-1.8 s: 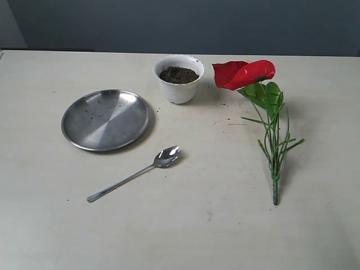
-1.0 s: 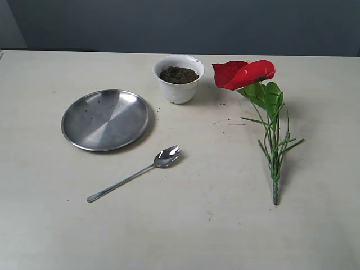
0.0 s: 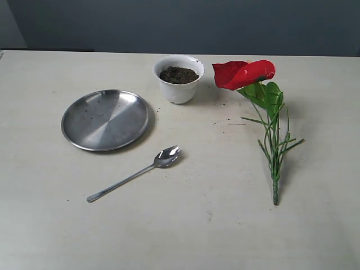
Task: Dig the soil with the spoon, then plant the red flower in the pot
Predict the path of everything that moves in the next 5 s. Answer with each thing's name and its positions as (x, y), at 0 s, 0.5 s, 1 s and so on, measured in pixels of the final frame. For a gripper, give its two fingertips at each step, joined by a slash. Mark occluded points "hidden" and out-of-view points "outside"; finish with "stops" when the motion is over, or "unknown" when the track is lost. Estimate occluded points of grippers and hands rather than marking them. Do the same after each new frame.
robot's left gripper: outside outside outside outside outside (108, 23)/(133, 42) (124, 78)/(141, 97) (134, 116)/(150, 132) (151, 147)/(164, 164) (140, 155)/(157, 172) (132, 161)/(149, 180)

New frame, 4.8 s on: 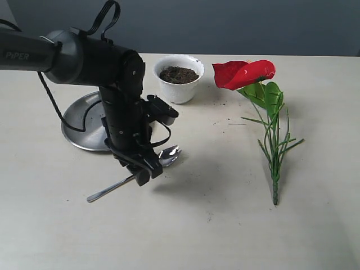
robot's left gripper: (129, 165)/(145, 184) (137, 161)/(154, 179) (139, 165)/(155, 184) (141, 165)/(155, 182) (141, 166)/(155, 183) (141, 167)/(153, 182) (141, 170)/(151, 186) (142, 172)/(150, 183) (145, 177)/(146, 178) stops

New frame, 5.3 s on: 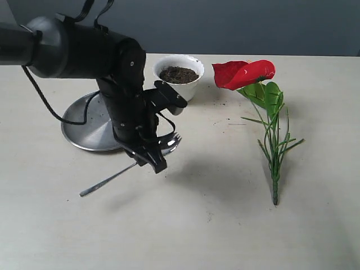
metal spoon: (133, 165) (129, 116) (113, 74) (104, 56) (97, 47) (95, 41) (92, 37) hidden hidden (148, 24) (157, 26)
robot's left gripper: (144, 161)/(145, 162) (142, 110)/(143, 112) (123, 71)/(124, 73) (115, 52)/(115, 54) (110, 45)/(110, 47) (108, 37)/(108, 39) (112, 32)/(112, 35) (113, 14)/(112, 16) outside (141, 13)/(139, 13) (152, 20)/(150, 20)

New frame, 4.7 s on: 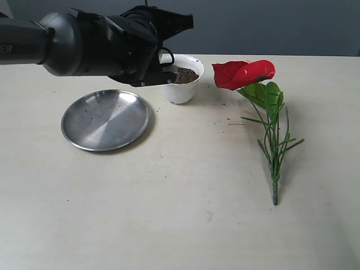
metal spoon: (148, 24) (163, 28) (178, 32) (177, 31) (177, 31) (180, 31) (177, 31) (173, 31) (168, 29) (169, 25) (177, 32)
robot's left gripper: (150, 17)/(148, 17) (159, 24)/(157, 24) (182, 29)/(180, 29) (178, 27)/(176, 27) (179, 28)/(178, 28) (179, 31)/(177, 31) (179, 29)/(178, 29) (173, 26)/(172, 26) (171, 25)/(169, 25) (169, 18)/(167, 18) (181, 26)/(179, 26)

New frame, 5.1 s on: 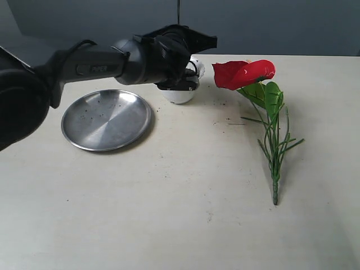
metal spoon: (179, 35) (173, 38) (174, 43) (180, 45) (177, 46) (179, 47) (177, 46) (174, 47) (178, 42) (173, 43) (178, 49)
robot's left gripper: (178, 33)/(177, 33) (174, 37)/(172, 37) (175, 47)/(174, 47) (182, 50)/(181, 50) (179, 51)/(177, 51) (181, 51)/(180, 51) (177, 56)/(175, 56) (175, 57)/(173, 57) (180, 46)/(178, 47) (176, 49)/(175, 49) (180, 60)/(178, 60)

